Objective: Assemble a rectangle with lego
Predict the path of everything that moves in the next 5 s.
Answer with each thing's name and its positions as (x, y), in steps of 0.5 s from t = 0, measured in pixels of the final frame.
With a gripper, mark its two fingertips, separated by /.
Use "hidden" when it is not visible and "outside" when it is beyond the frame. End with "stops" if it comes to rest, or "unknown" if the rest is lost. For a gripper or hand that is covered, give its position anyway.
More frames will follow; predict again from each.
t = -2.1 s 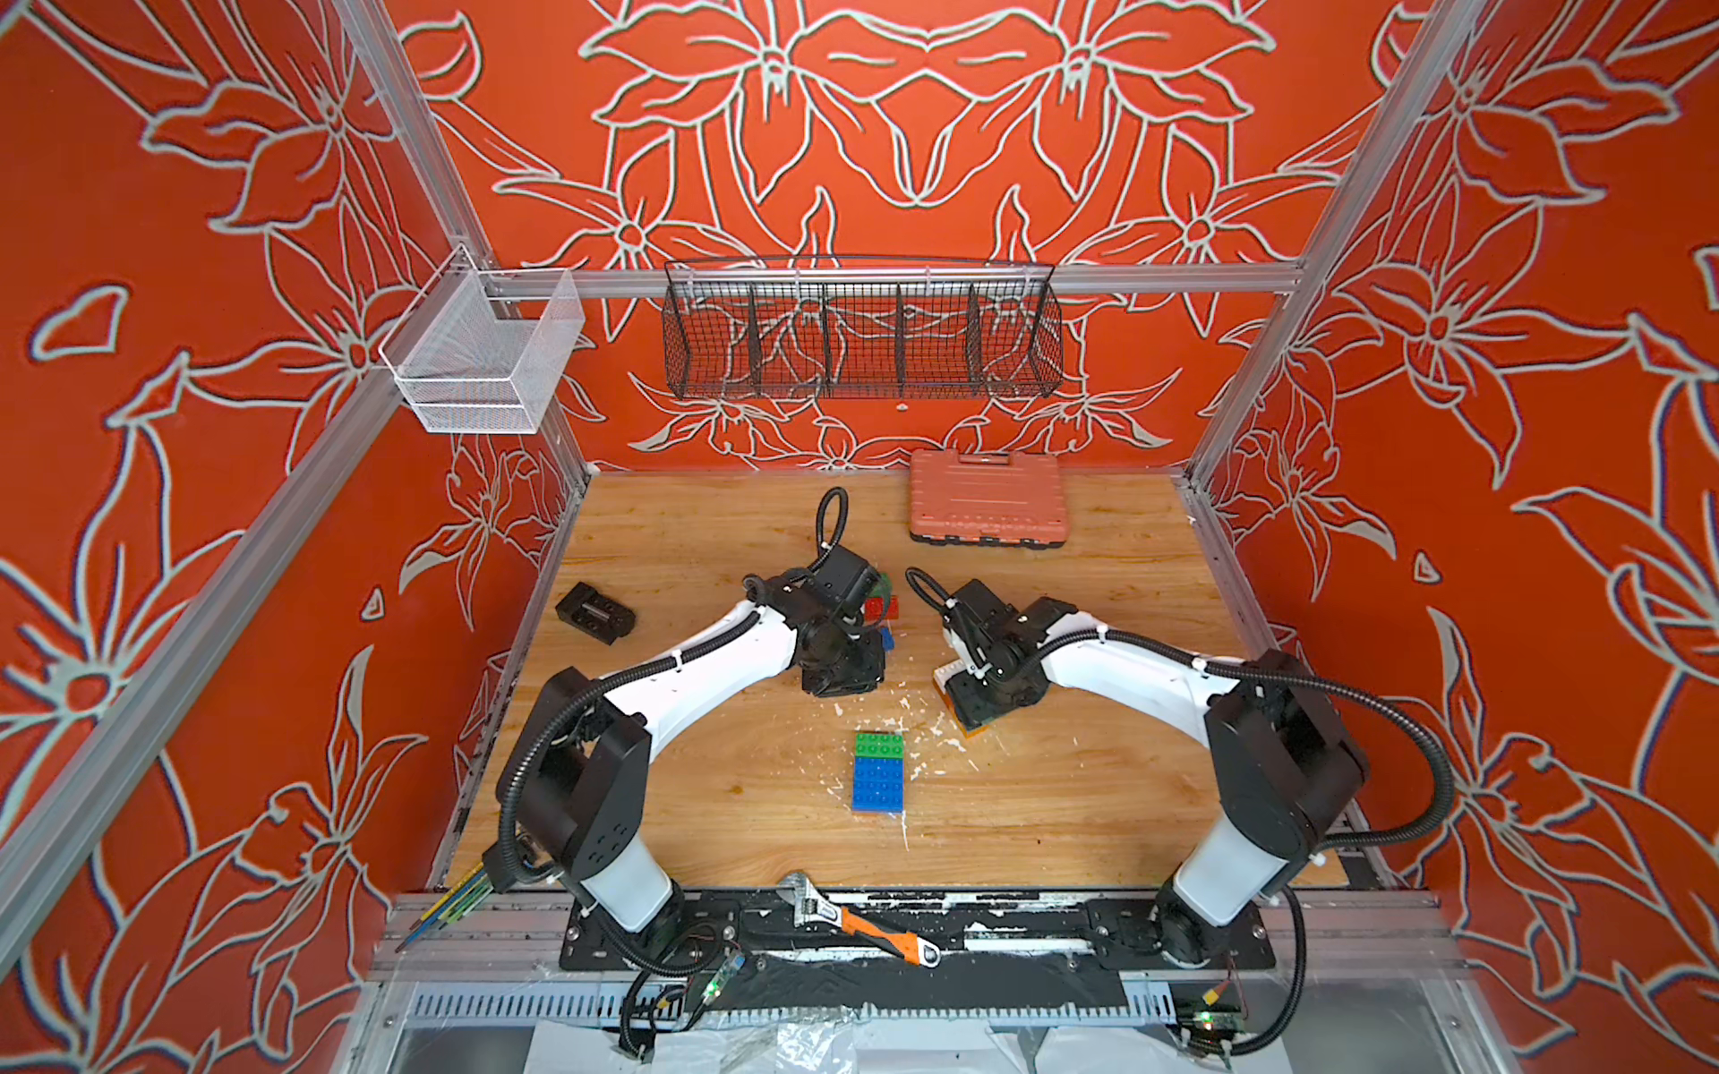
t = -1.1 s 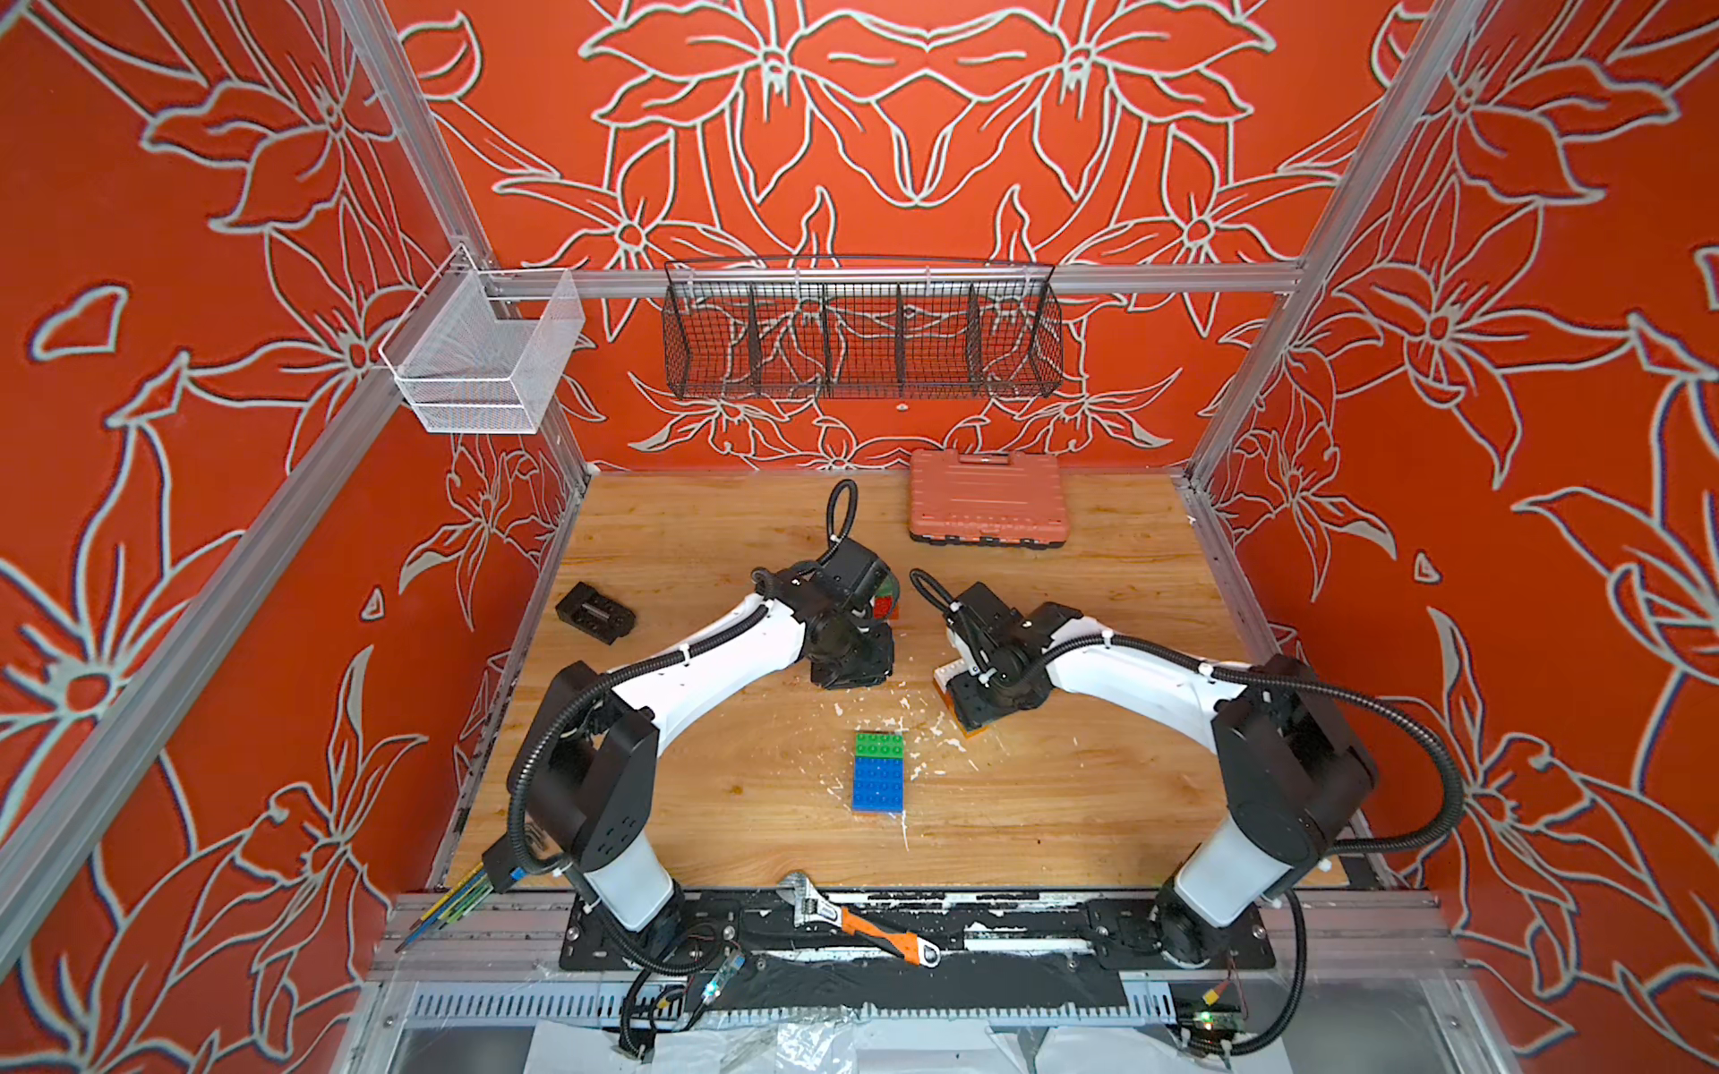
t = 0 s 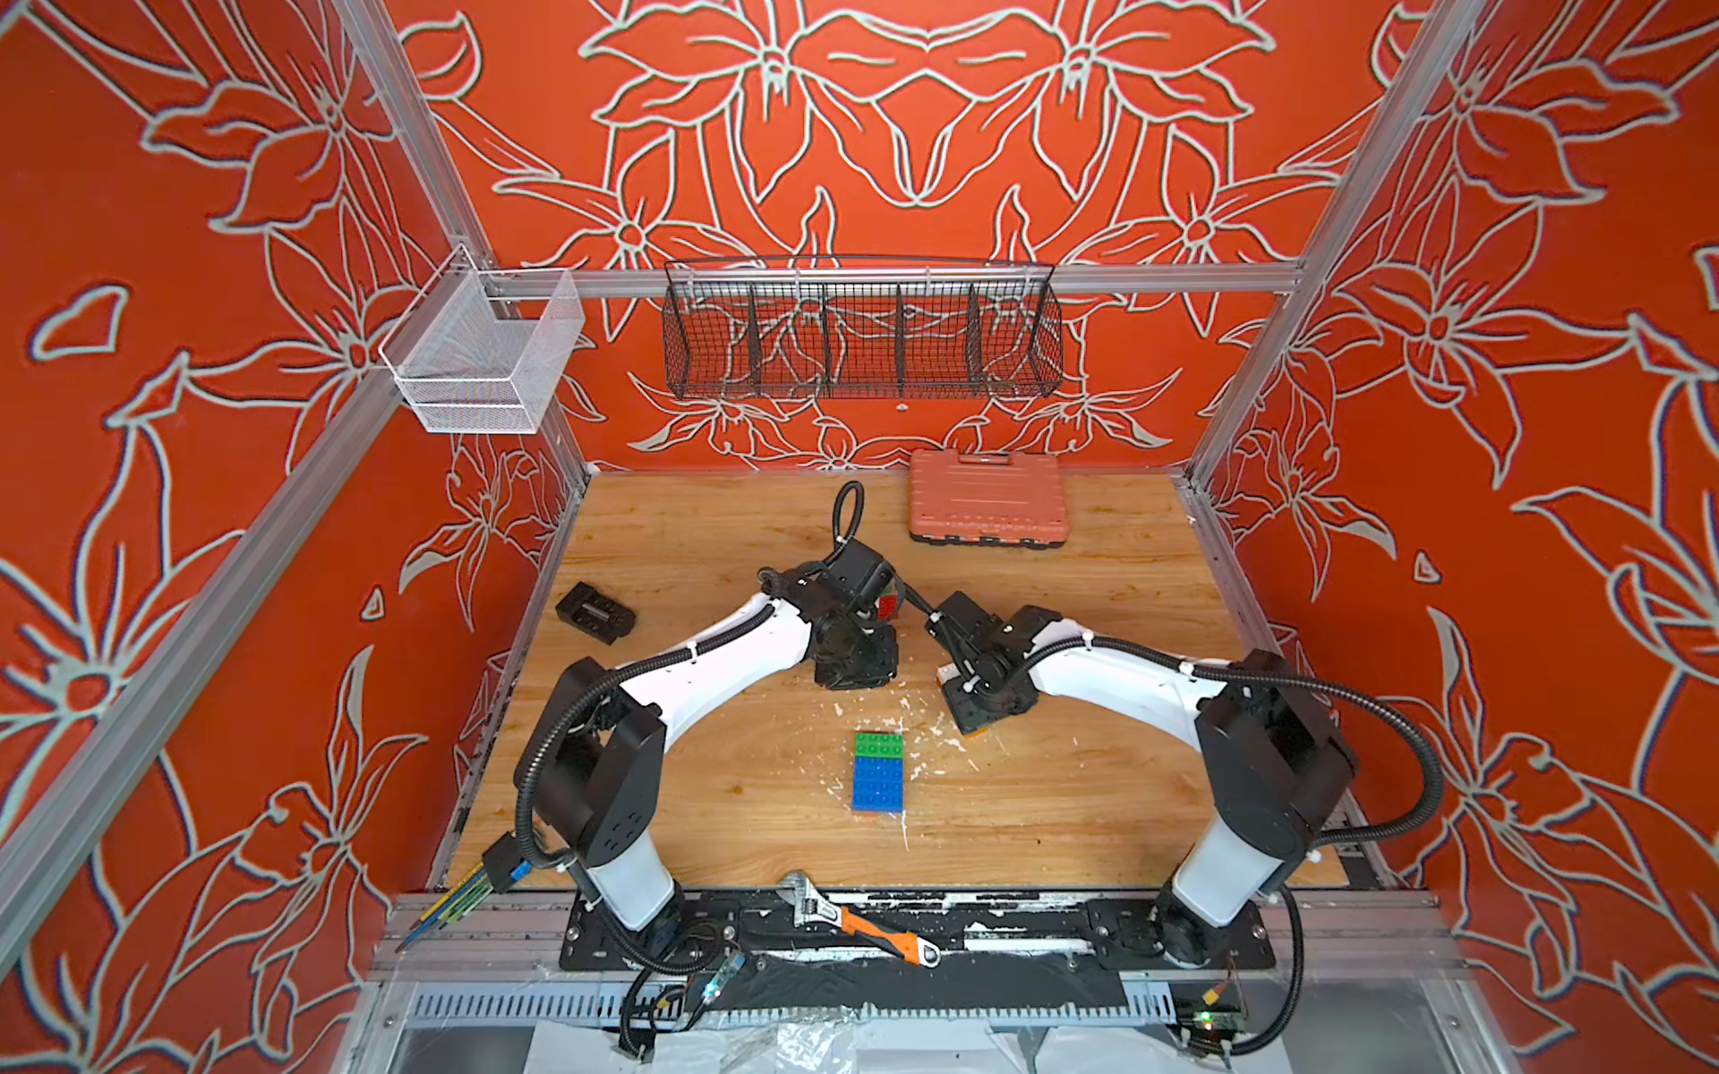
left gripper: (838, 687)/(878, 682) (838, 687)/(878, 682) (846, 687)/(887, 682) (872, 692)/(914, 691) (905, 695)/(944, 701) (913, 683)/(952, 689) (894, 667)/(936, 667) (811, 607)/(851, 600) (808, 594)/(851, 588) (808, 598)/(848, 593) (802, 615)/(839, 610)
right gripper: (959, 725)/(991, 709) (959, 725)/(991, 709) (967, 724)/(999, 708) (990, 698)/(1016, 684) (1012, 661)/(1028, 650) (1009, 657)/(1025, 647) (1006, 648)/(1022, 639) (988, 621)/(1007, 621) (969, 606)/(987, 612) (961, 605)/(980, 610) (956, 611)/(974, 617)

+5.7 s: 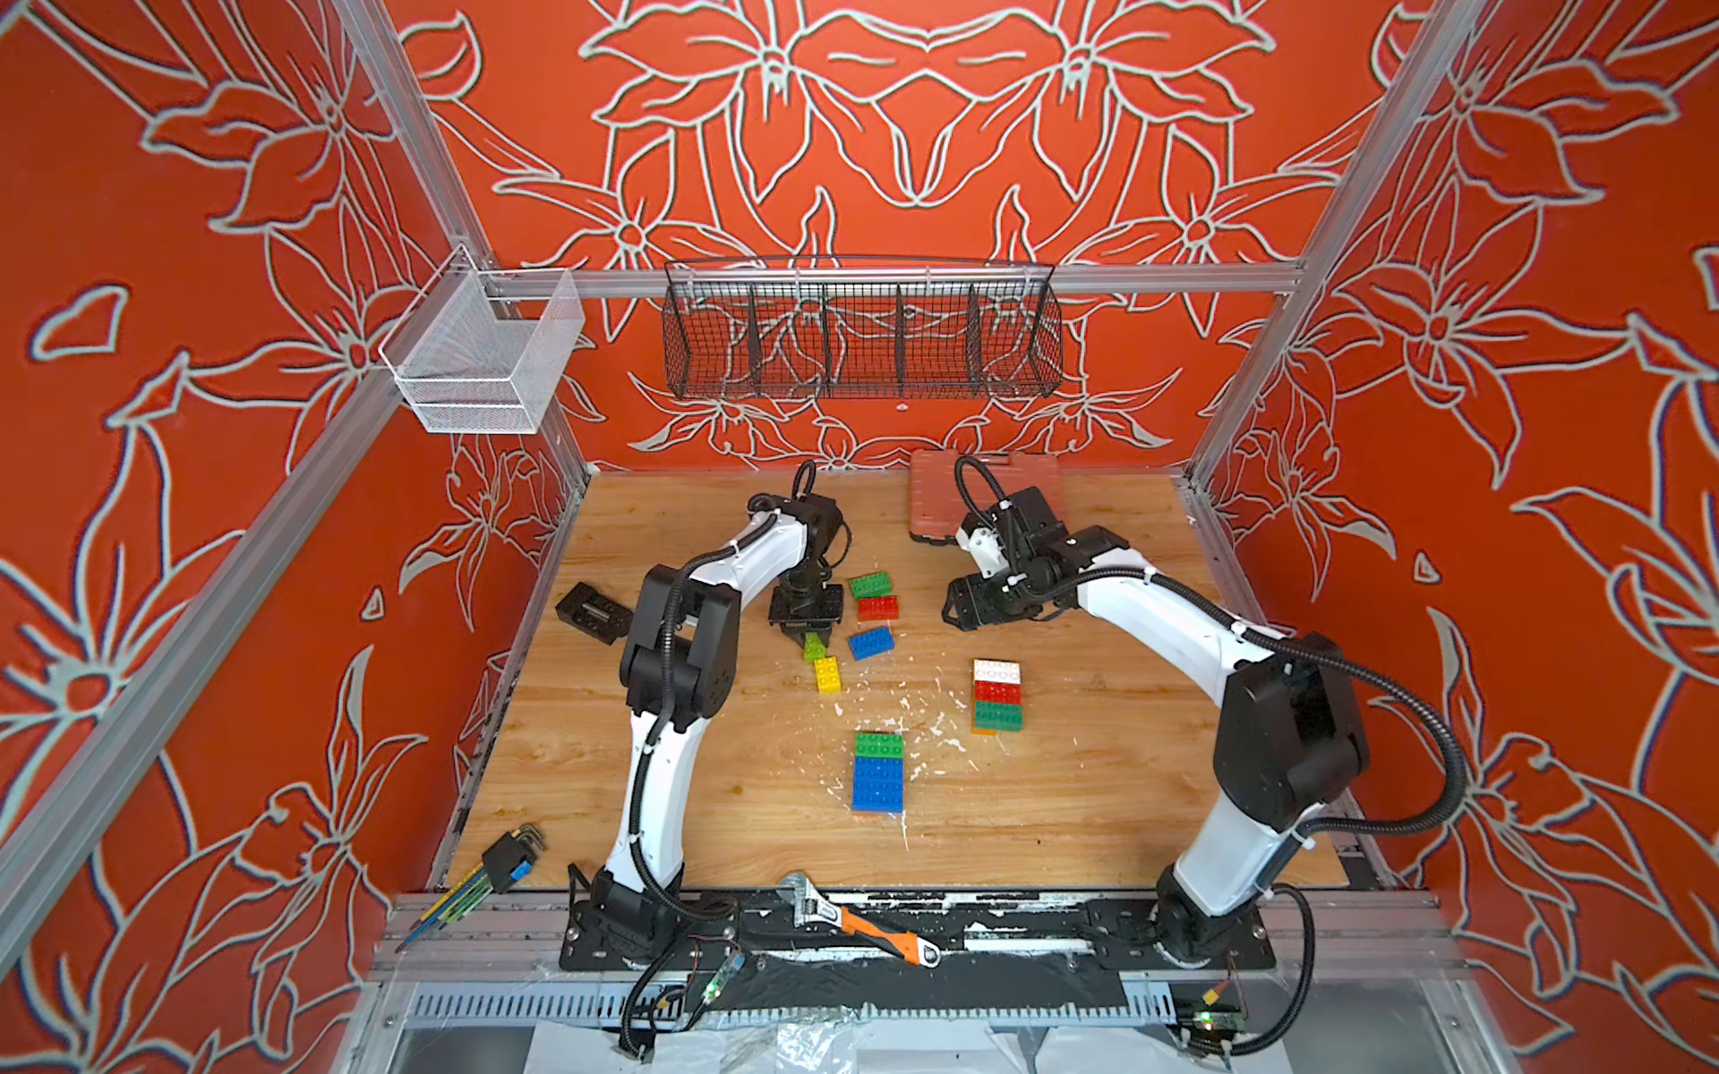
left gripper: (795, 639)/(827, 634) (801, 641)/(835, 637) (807, 644)/(841, 643) (809, 645)/(842, 646) (805, 658)/(842, 659) (806, 681)/(846, 681) (807, 681)/(846, 681) (795, 680)/(833, 682) stops

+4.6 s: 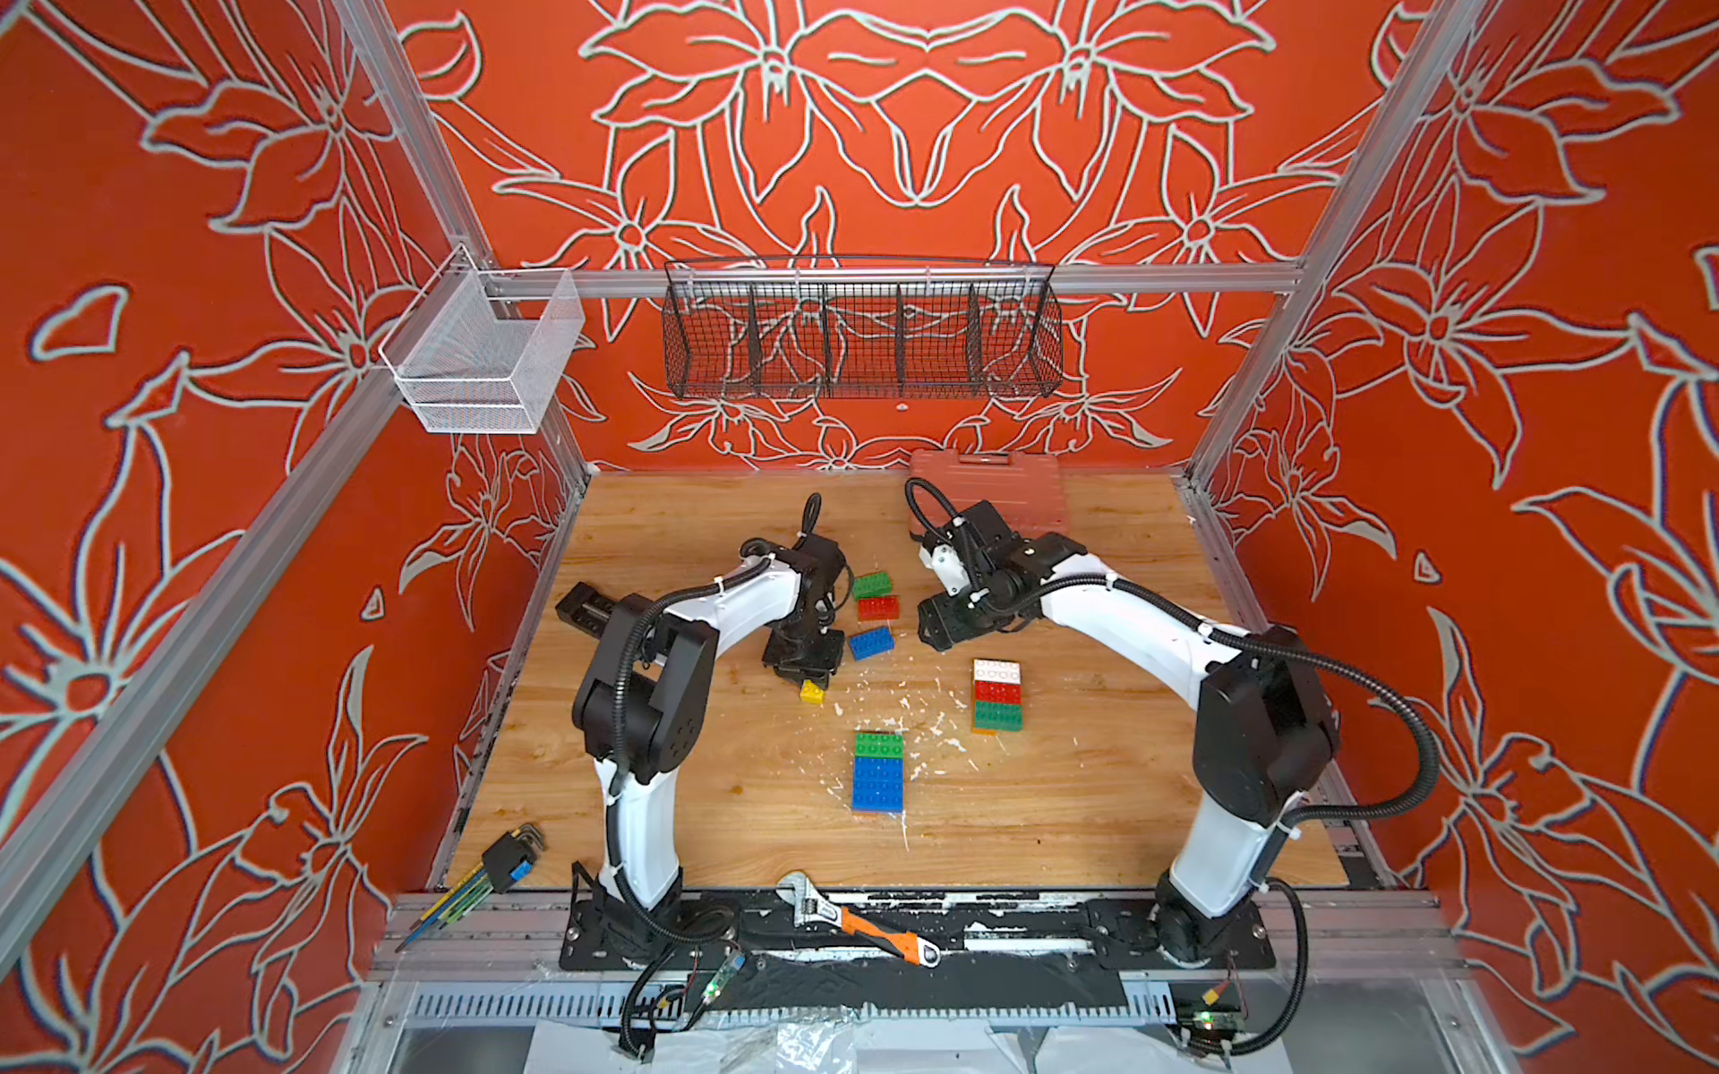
left gripper: (792, 674)/(830, 679) (794, 672)/(832, 678) (795, 671)/(833, 677) (795, 671)/(833, 677) (795, 671)/(833, 677) (796, 671)/(834, 677) (782, 663)/(820, 666) (753, 649)/(792, 647) (732, 636)/(774, 630) stops
right gripper: (924, 639)/(943, 647) (924, 639)/(943, 647) (924, 639)/(943, 647) (923, 640)/(941, 649) (921, 642)/(940, 650) (920, 643)/(939, 651) (910, 641)/(930, 649) (894, 635)/(917, 643) (877, 628)/(901, 636) (871, 634)/(889, 633) (868, 645)/(880, 632)

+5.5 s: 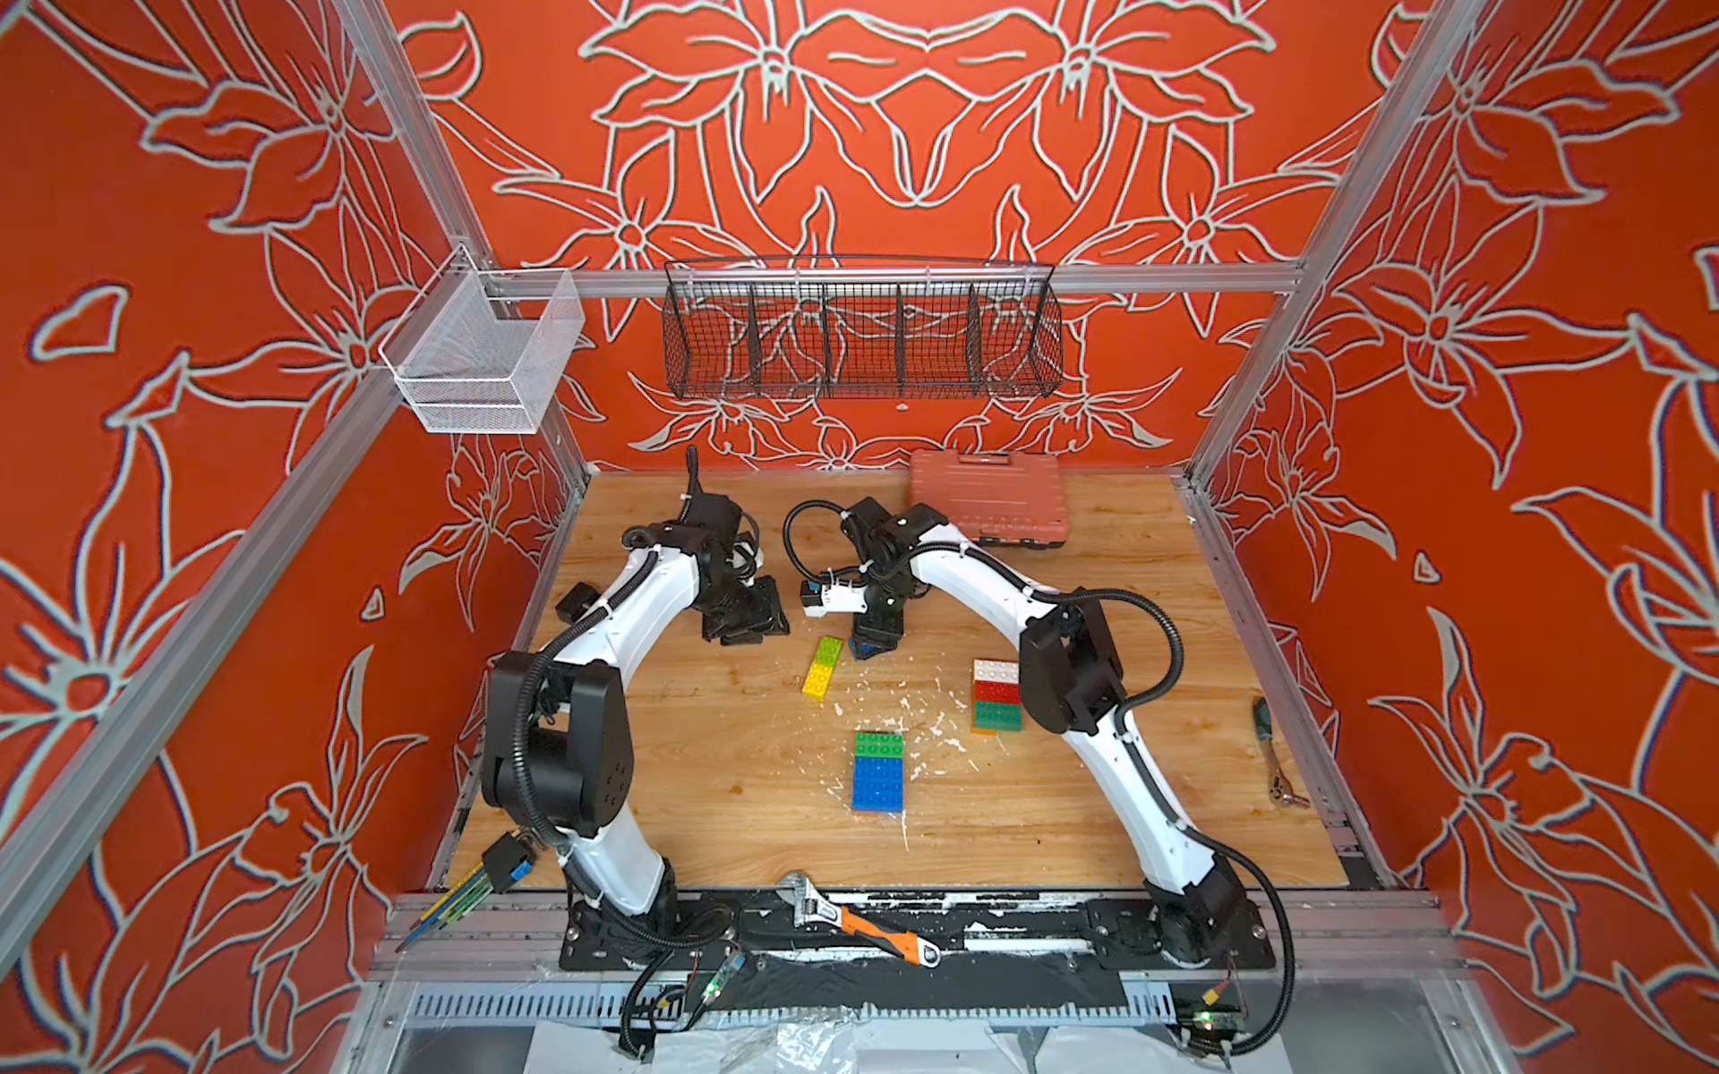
small blue lego brick: (870, 642) (870, 642) (870, 642) (859, 634) (835, 652) stops
left gripper: (731, 642)/(774, 636) (726, 648)/(768, 641) (722, 652)/(765, 644) (712, 661)/(755, 650) (690, 674)/(733, 661) stops
right gripper: (865, 655)/(870, 631) (865, 653)/(870, 629) (865, 650)/(870, 626) (854, 642)/(862, 620) (827, 661)/(838, 639) stops

